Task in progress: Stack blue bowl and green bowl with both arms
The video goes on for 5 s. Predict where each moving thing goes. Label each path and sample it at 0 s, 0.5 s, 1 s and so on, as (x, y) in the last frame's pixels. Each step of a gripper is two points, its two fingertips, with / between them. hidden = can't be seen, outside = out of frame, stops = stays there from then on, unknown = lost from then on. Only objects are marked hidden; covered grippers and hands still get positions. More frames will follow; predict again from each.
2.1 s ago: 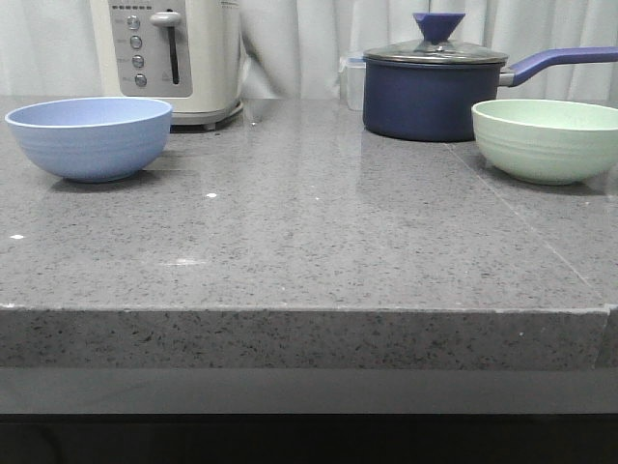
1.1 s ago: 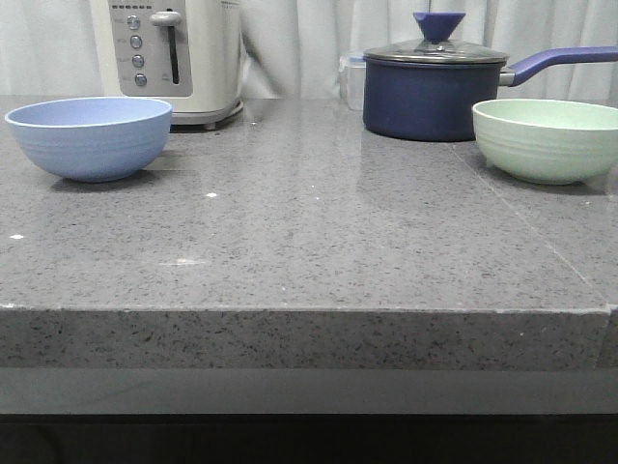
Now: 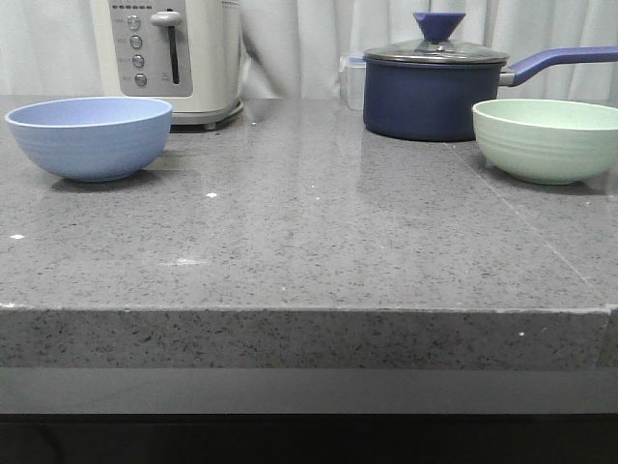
green bowl: (552, 141) (552, 141) (552, 141) (552, 141) (552, 141) (552, 140) (541, 98) (375, 107) (327, 136) (324, 147) (325, 154)
right gripper: outside outside outside outside (604, 88)/(616, 96) (598, 130)/(616, 135) (592, 85)/(602, 92) (425, 95)/(444, 98) (378, 124)/(396, 126) (395, 86)/(412, 92) (421, 29)/(436, 41)

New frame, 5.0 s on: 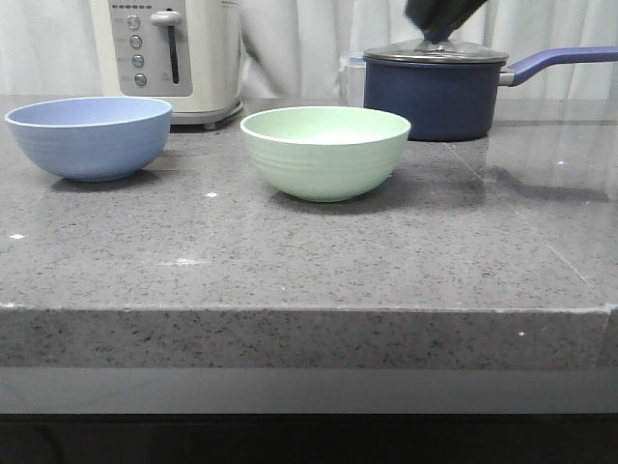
blue bowl: (89, 138) (89, 138) (89, 138) (89, 138) (89, 138) (89, 138) (89, 138) (89, 138) (90, 138) (114, 114) (216, 42)
left gripper: outside outside outside outside outside outside (53, 85)/(0, 91) (62, 125)/(5, 132) (50, 124)/(14, 132) (70, 96)/(39, 104) (171, 14)/(139, 24)
right gripper: (421, 29)/(436, 41) (508, 122)/(528, 132) (434, 151)/(451, 162) (423, 155)/(439, 167) stops

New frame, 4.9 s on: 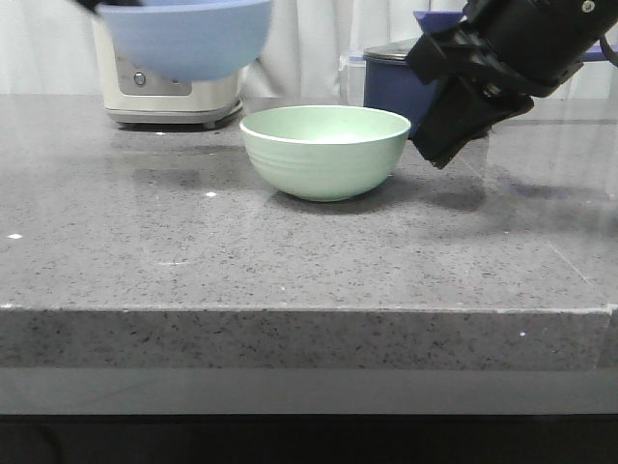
blue bowl: (184, 36) (326, 65) (328, 88) (325, 101) (323, 119) stops
left gripper: (141, 8)/(108, 17) (274, 36)/(243, 47) (284, 65)/(251, 68) (288, 69)/(246, 72) (296, 72)/(242, 77) outside outside outside outside outside outside
right gripper: (423, 155)/(439, 167) (423, 155)/(439, 167) (423, 155)/(439, 167) (423, 155)/(439, 167) (423, 155)/(439, 167) (423, 155)/(439, 167) (423, 155)/(439, 167) (425, 155)/(442, 167) (584, 26)/(607, 42) outside outside

